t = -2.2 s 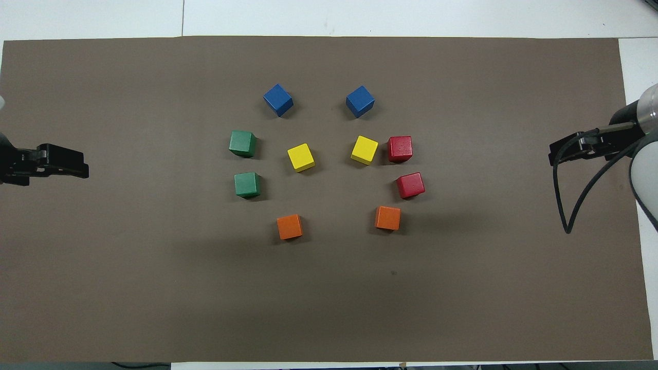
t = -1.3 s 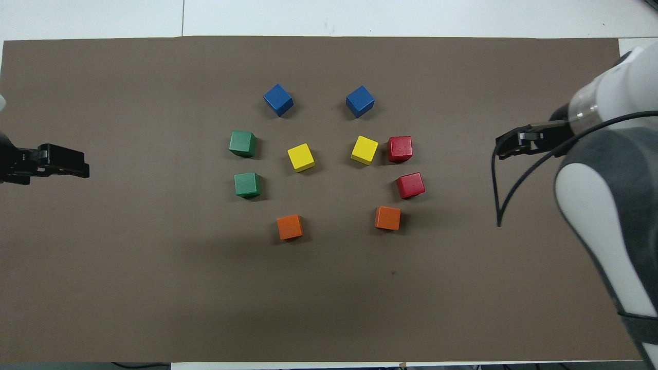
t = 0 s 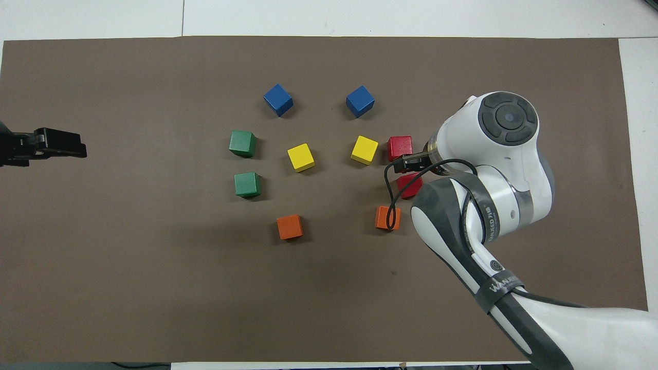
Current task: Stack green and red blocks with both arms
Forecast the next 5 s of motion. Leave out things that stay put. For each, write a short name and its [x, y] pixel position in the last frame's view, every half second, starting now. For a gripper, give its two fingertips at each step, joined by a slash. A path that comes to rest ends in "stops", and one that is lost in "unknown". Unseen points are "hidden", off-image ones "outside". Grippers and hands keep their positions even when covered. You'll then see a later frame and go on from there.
green block: [247, 185] [247, 185] [247, 185] [247, 185] [247, 185] [247, 185] [247, 185] [249, 186] [251, 186] [187, 166] [154, 177]
red block: [410, 185] [410, 185] [410, 185] [410, 185] [410, 185] [410, 185] [410, 185] [433, 170] [472, 143] [517, 140] [517, 144]
robot's left gripper: [79, 150]/[24, 159] [139, 159]/[88, 164] [213, 171]/[168, 177] [238, 173]/[198, 176] [252, 172]/[214, 176] [259, 176]/[223, 179] [265, 176]/[230, 180] [265, 180]/[237, 183] [262, 181]/[242, 183] [206, 160]/[184, 165] [118, 172]/[94, 174]
robot's right gripper: [446, 163]/[406, 168] [444, 166]/[405, 171] [442, 171]/[405, 176] [436, 176]/[399, 181] [432, 181]/[396, 186] [431, 181]/[396, 186] [431, 184]/[395, 189] [424, 186]/[404, 189] [489, 147]/[466, 148] [532, 145]/[510, 146] [525, 152]/[504, 154]

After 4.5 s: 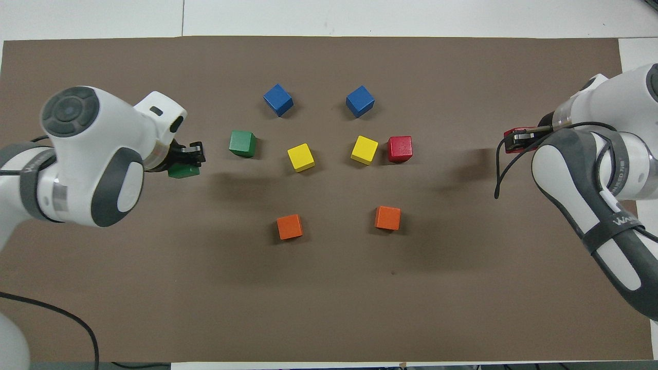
green block: [184, 165] [152, 177] [121, 189] [89, 201] [96, 205] stops
red block: [519, 140] [516, 144] [514, 149] [511, 153] [507, 154] [507, 154] [507, 154] [507, 154] hidden hidden hidden
robot's left gripper: [201, 160]/[179, 165] [115, 173]/[91, 175] [92, 189]/[69, 189] [103, 198]/[82, 199] [108, 203]/[88, 205] [107, 203]/[87, 206] [111, 202]/[81, 205] [99, 164]/[59, 165] [182, 129]/[140, 135] [254, 141]/[217, 141] [254, 133]/[218, 132]
robot's right gripper: [533, 145]/[510, 146] [525, 152]/[504, 155] [525, 155]/[505, 158] [523, 157]/[503, 159] [521, 157]/[501, 160] [523, 157]/[498, 160] [537, 150]/[500, 155] [544, 128]/[500, 133] [476, 120]/[430, 122] [439, 123]/[396, 122] [441, 129]/[401, 127]

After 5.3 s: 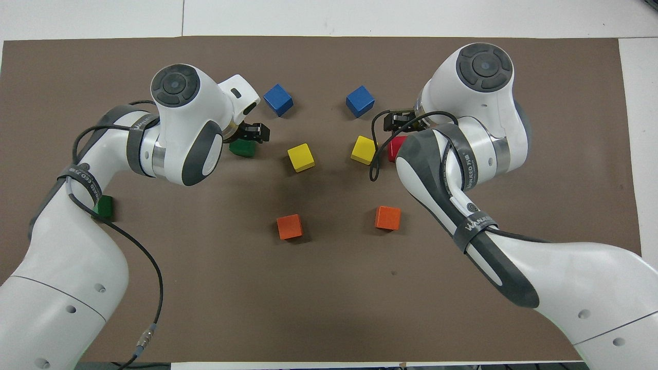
green block: [243, 144] [243, 144] [237, 141] [205, 134] [128, 155] [104, 170] [80, 185] [68, 196] [74, 197] stops
red block: [400, 148] [400, 148] [400, 148] [400, 148] [402, 147] [416, 142] [431, 137] [484, 136] [520, 143] [525, 147] [524, 148]
robot's left gripper: [258, 136]/[222, 134] [261, 144]/[227, 142] [253, 145]/[233, 143] [203, 133]/[181, 135] [139, 155]/[114, 157] [83, 178]/[58, 179] [86, 191]/[62, 192] [82, 196]/[59, 198] [92, 196]/[70, 199] stops
robot's right gripper: [436, 131]/[397, 130] [432, 137]/[394, 136] [430, 138]/[393, 137] [428, 142]/[392, 140] [424, 148]/[389, 147] [421, 152]/[390, 151] [428, 148]/[408, 148] [496, 132]/[472, 134] [538, 148]/[515, 153] [538, 153]/[516, 157] [541, 154]/[518, 157]

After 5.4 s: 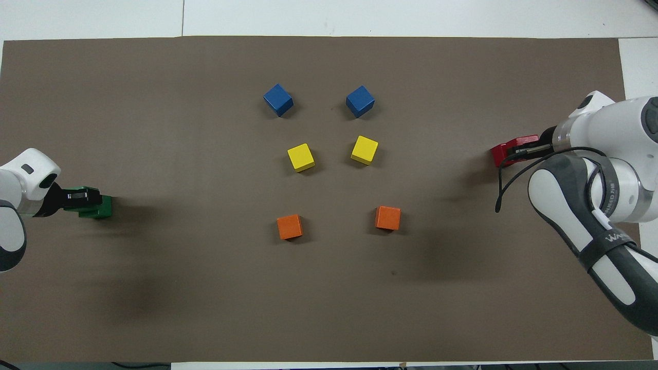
robot's left gripper: [96, 198]/[75, 201] [104, 201]/[67, 206] [95, 196]/[57, 201] [66, 179]/[23, 183] [49, 176]/[1, 179] [51, 168]/[0, 173] [63, 164]/[12, 169] [78, 163]/[26, 168] [82, 163]/[27, 165] [81, 173]/[25, 175] [74, 172]/[17, 174]
robot's right gripper: [535, 151]/[513, 154] [534, 147]/[512, 150] [533, 149]/[511, 152] [531, 151]/[510, 154] [531, 150]/[510, 153] [540, 150]/[504, 156] [539, 149]/[501, 156] [575, 134]/[531, 142] [618, 147]/[567, 156] [647, 181]/[589, 189] [636, 173]/[581, 180]

